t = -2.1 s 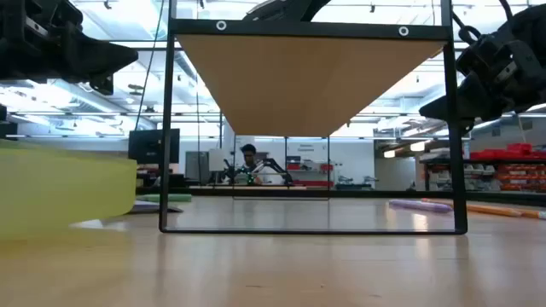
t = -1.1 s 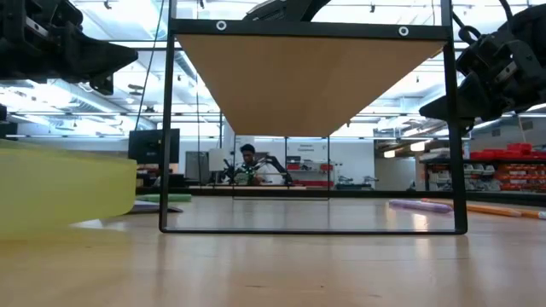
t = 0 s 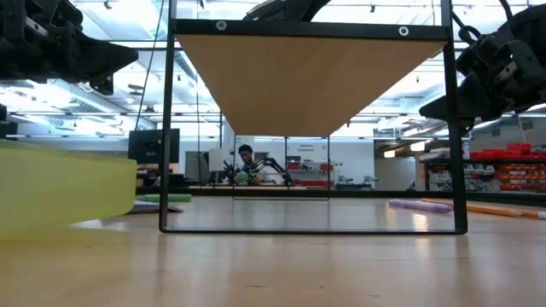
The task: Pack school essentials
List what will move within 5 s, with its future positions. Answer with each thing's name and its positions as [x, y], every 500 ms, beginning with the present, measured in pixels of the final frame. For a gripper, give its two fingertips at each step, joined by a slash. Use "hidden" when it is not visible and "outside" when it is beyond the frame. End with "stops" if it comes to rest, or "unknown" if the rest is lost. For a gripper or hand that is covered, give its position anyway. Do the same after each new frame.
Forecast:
robot's right gripper: [420, 111]/[420, 111] [409, 102]/[409, 102] [407, 98]/[407, 98] [410, 119]/[410, 119] [422, 136]/[422, 136] [422, 161]/[422, 161] [419, 179]/[419, 179] [394, 174]/[398, 175] [394, 160]/[409, 167] [395, 174]/[405, 179] [402, 182]/[409, 184]

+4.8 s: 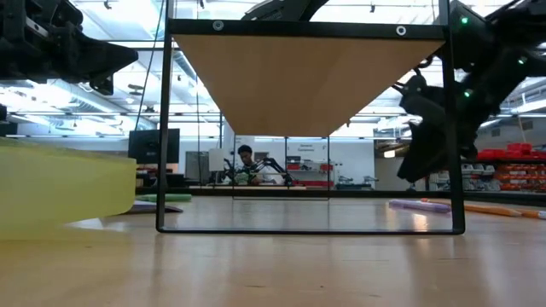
purple pen: [420, 206] [420, 206] [420, 206] [422, 205] [427, 204] [432, 199] [436, 182] [442, 142] hidden hidden hidden
robot's left gripper: [137, 58]/[135, 56] [137, 58]/[135, 56] [137, 58]/[135, 56] [137, 58]/[136, 56] [137, 58]/[135, 56] [137, 58]/[135, 56] [137, 58]/[135, 56] [137, 58]/[136, 56] [137, 58]/[135, 56] [139, 51]/[137, 48] [135, 17]/[133, 12]
robot's right gripper: [400, 176]/[408, 180] [403, 192]/[409, 192] [397, 206]/[408, 204] [400, 209]/[407, 207] [405, 210]/[408, 210] [407, 205]/[410, 205] [407, 187]/[410, 188] [413, 143]/[416, 147] [389, 55]/[391, 61] [371, 25]/[373, 31] [345, 4]/[346, 12]

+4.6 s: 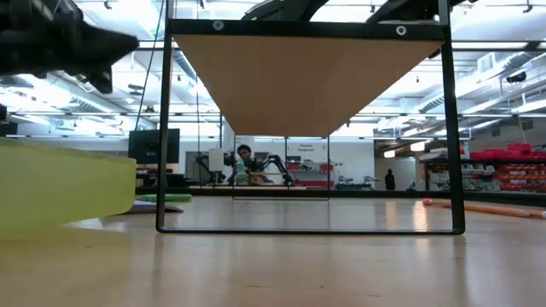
purple pen: hidden hidden hidden hidden [265, 3] [263, 3] hidden hidden hidden hidden [209, 10]
robot's left gripper: [139, 44]/[137, 41] [134, 14]/[133, 10] [161, 19]/[159, 7] [210, 15]/outside [250, 17]/outside [258, 11]/outside [259, 7]/outside [260, 2]/outside [261, 1]/outside [248, 6]/[250, 1] [230, 14]/[231, 9]
robot's right gripper: [366, 20]/[367, 27] [340, 4]/[341, 11] outside/[299, 4] [265, 4]/[268, 8] [264, 3]/[267, 6] outside/[266, 3] outside outside outside outside outside/[344, 7]

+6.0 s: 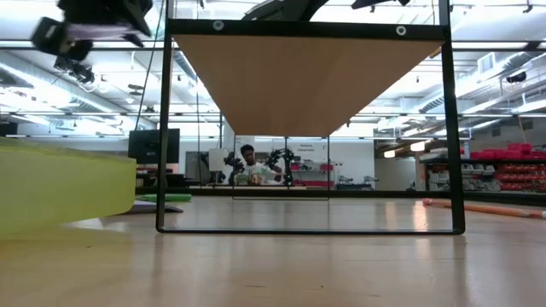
purple pen: [98, 32] [7, 58] hidden hidden hidden hidden hidden hidden hidden hidden hidden
robot's left gripper: [140, 44]/[144, 37] [6, 99]/[15, 93] outside outside outside [51, 136]/[64, 128] [88, 159]/[92, 158] [114, 195]/[114, 195] [130, 189]/[144, 187] [138, 184]/[155, 183] [144, 184]/[162, 183]
robot's right gripper: outside/[353, 8] outside/[354, 9] outside/[353, 8] outside/[353, 8] outside/[353, 8] outside/[353, 9] outside/[354, 9] outside/[354, 9] [353, 3]/[361, 17] [351, 14]/[359, 26] outside/[350, 15]

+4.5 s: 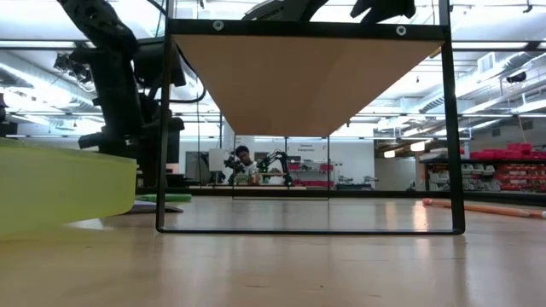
green-handled scissors: [148, 198] [148, 198] [148, 198] [150, 198] [152, 198] [152, 198] [154, 191] [151, 174] [133, 130] [66, 101] [19, 90]
robot's left gripper: [138, 184]/[155, 183] [144, 184]/[162, 183] [142, 196]/[163, 195] [145, 203]/[163, 203] [147, 204]/[159, 204] [149, 200]/[160, 200] [151, 191]/[162, 191] [147, 171]/[158, 170] [133, 137]/[147, 130] [38, 98]/[60, 81] outside
robot's right gripper: [351, 14]/[359, 26] outside/[350, 15] stops

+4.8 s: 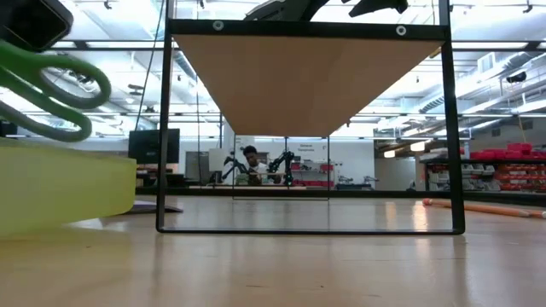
green-handled scissors: [26, 84] [10, 101] [10, 140] hidden hidden hidden hidden hidden hidden hidden hidden
robot's left gripper: outside outside outside outside outside outside [14, 92]/[27, 81] [86, 105]/[59, 105] [81, 153]/[51, 159] [105, 144]/[94, 143] [123, 174]/[89, 191]

